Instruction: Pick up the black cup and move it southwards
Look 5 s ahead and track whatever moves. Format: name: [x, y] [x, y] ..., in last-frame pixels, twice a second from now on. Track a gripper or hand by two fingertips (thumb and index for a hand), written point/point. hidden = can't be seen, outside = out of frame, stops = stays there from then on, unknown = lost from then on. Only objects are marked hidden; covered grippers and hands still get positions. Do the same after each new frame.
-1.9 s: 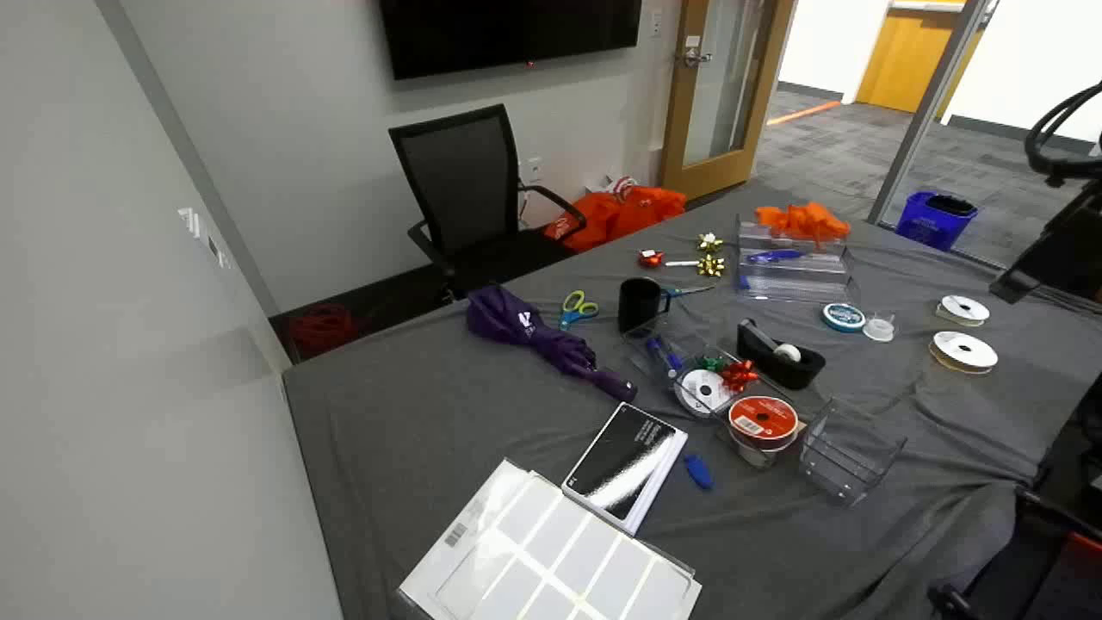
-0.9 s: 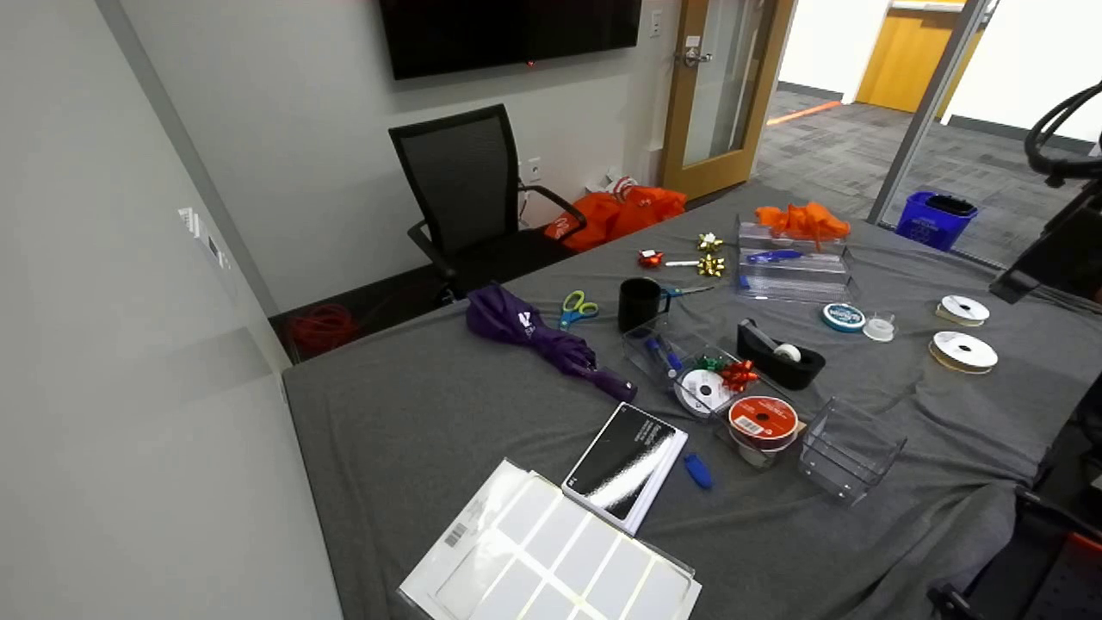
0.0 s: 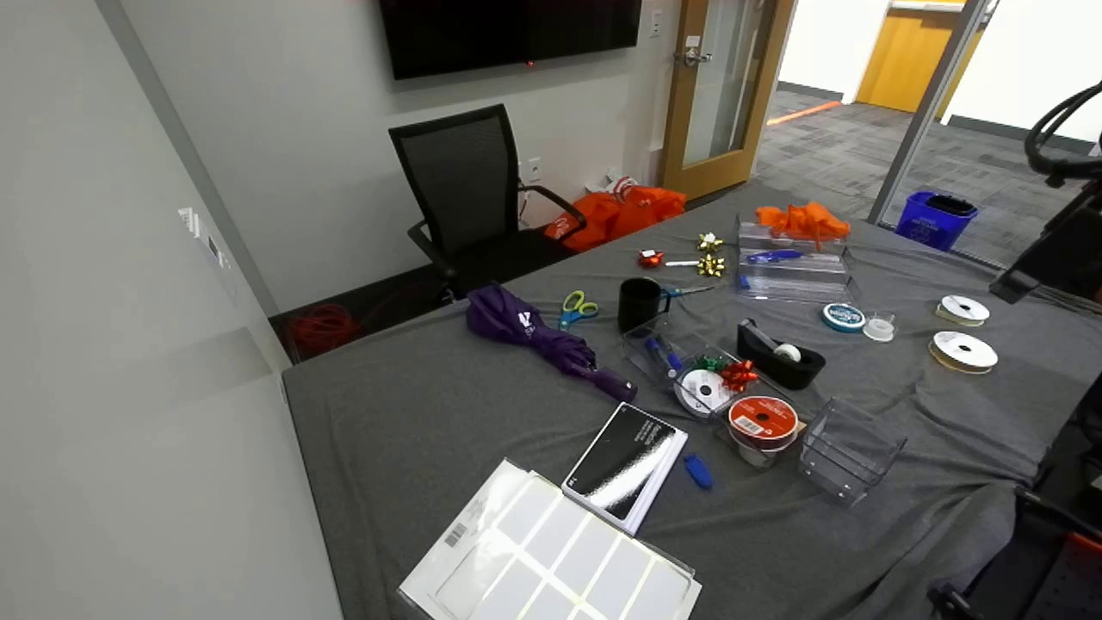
gripper: [1049, 235]/[1004, 285] [1049, 235]/[1004, 285] [1049, 235]/[1004, 285] [1049, 234]/[1004, 284] [997, 204]/[963, 244] [910, 178]/[889, 212] [826, 141]/[813, 176] [804, 125]/[788, 163] [786, 141]/[777, 174] [734, 164]/[739, 193] [699, 191]/[707, 219]

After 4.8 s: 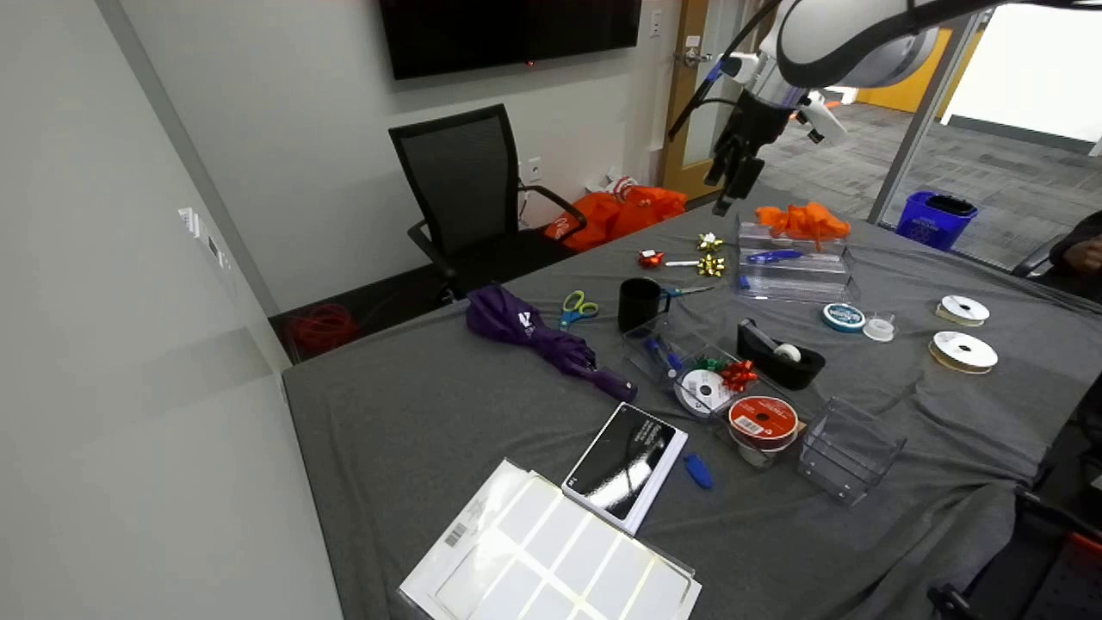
black cup: [642, 307] [642, 307] [642, 307] [642, 307] [642, 307] [642, 307] [642, 307] [639, 307] [639, 307] [641, 300] [654, 269]
human hand: [1090, 243]/[1095, 255] [1089, 227]/[1095, 240] [1087, 211]/[1095, 225] [1090, 217]/[1097, 230] [1093, 235]/[1098, 247] [1089, 244]/[1096, 256] [1085, 252]/[1094, 263] [1089, 262]/[1096, 272] outside outside outside
gripper: [711, 183]/[719, 211] [694, 192]/[702, 219] [685, 208]/[694, 236] [666, 241]/[680, 268] [660, 263]/[678, 289] [656, 278]/[675, 303] [652, 286]/[666, 304] [655, 296]/[662, 305] [657, 305]/[660, 310] [656, 300]/[660, 304] [672, 268]/[676, 272]

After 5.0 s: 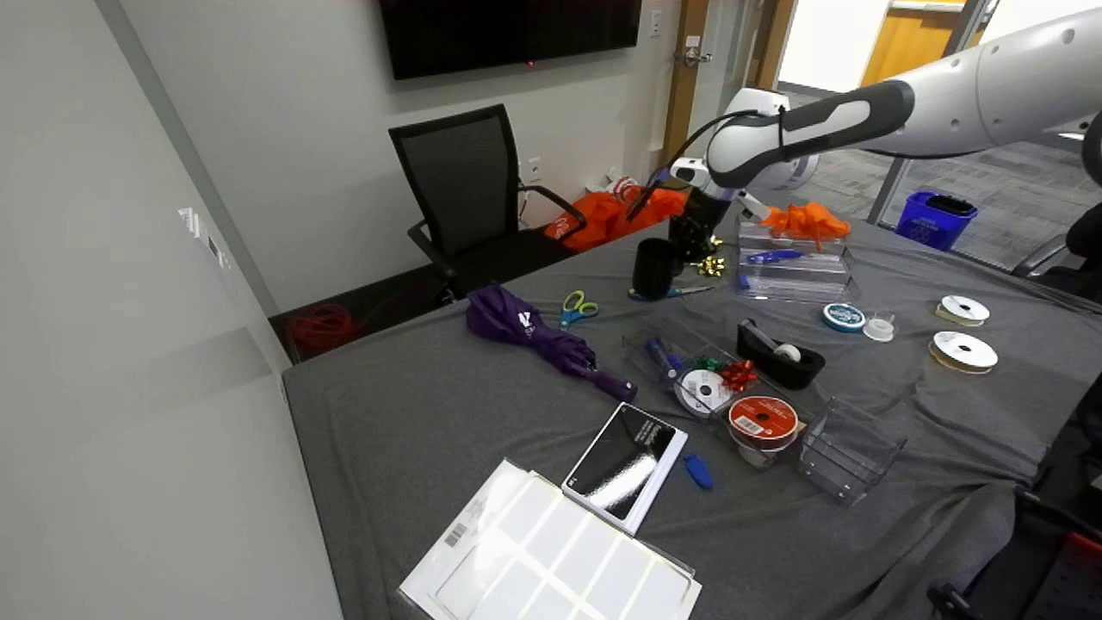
black cup: [654, 269] [712, 282] [745, 286] [779, 298] [813, 318] [831, 323] [842, 325] [868, 340] [906, 358] [896, 380] [892, 385]
gripper: [672, 268]/[676, 272] [722, 276]/[728, 280] [759, 283]/[766, 287] [788, 293]/[796, 297] [819, 310]/[828, 314] [829, 319]/[838, 324] [841, 314]/[851, 319] [863, 330]/[874, 334] [904, 342]/[915, 345] [887, 370]/[899, 373] [852, 366]/[884, 375]

